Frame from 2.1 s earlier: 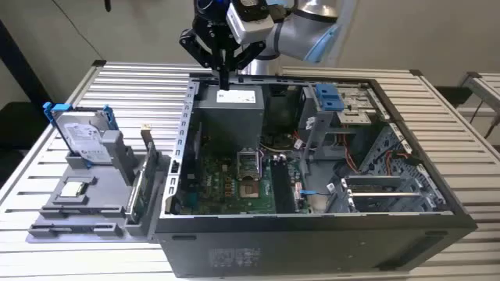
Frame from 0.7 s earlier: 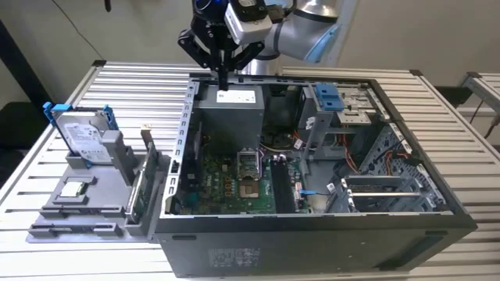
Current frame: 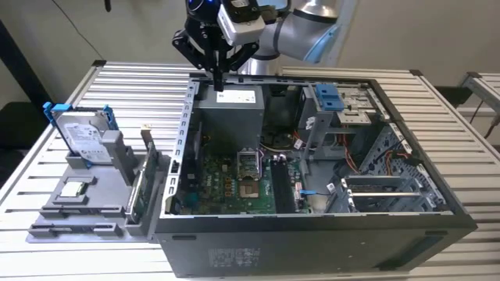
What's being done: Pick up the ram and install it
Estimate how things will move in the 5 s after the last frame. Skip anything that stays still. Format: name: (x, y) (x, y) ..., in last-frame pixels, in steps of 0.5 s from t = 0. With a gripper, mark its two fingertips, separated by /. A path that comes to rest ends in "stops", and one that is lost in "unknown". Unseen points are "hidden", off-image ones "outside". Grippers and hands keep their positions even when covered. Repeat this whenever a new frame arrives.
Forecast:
gripper: (220, 90)/(220, 90) (217, 90)/(217, 90) (214, 91)/(214, 91) (213, 91)/(213, 91) (212, 91)/(211, 91) (208, 92)/(208, 92) (203, 93)/(203, 93) (197, 94)/(197, 94) (192, 96)/(191, 96) (186, 97)/(185, 97) (180, 98)/(179, 98)

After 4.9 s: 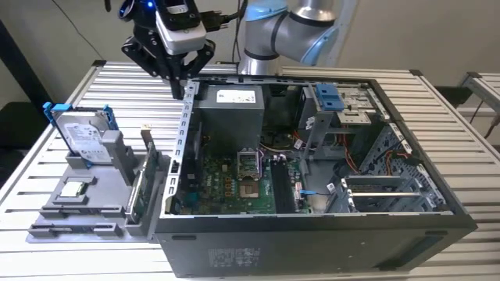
gripper: (181, 98)/(181, 98) (174, 99)/(174, 99) (167, 100)/(167, 100) (159, 102)/(159, 102) (151, 103)/(151, 103) (143, 104)/(142, 104) (134, 105)/(134, 105) (128, 106)/(127, 106) (120, 106)/(120, 106) (113, 107)/(112, 107) (106, 107)/(106, 107)

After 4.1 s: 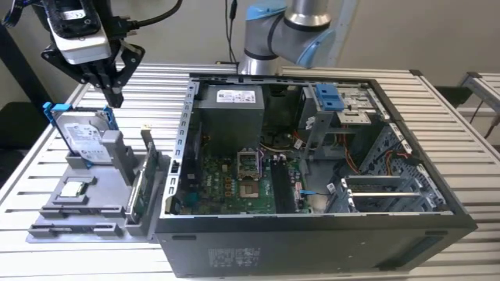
gripper: (119, 106)/(118, 106) (111, 107)/(111, 107) (105, 107)/(104, 107) (97, 107)/(97, 107) (90, 108)/(90, 108) (82, 108)/(82, 108) (74, 108)/(74, 108) (66, 109)/(66, 109) (58, 109)/(58, 109) (52, 109)/(52, 109) (51, 110)/(51, 110)

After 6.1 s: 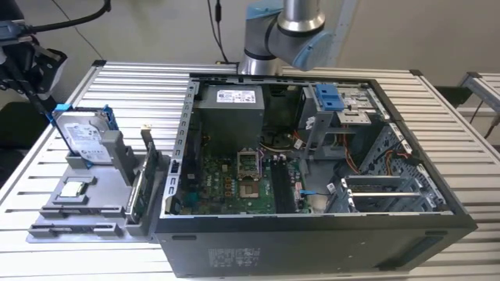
gripper: (49, 113)/(49, 113) (46, 117)/(46, 117) (43, 122)/(42, 122) (39, 127)/(39, 127) (35, 134)/(34, 134) (29, 141)/(29, 141) (23, 149)/(23, 149) (18, 157)/(17, 157) (13, 164)/(12, 164) (10, 168)/(10, 168) (10, 168)/(10, 168)

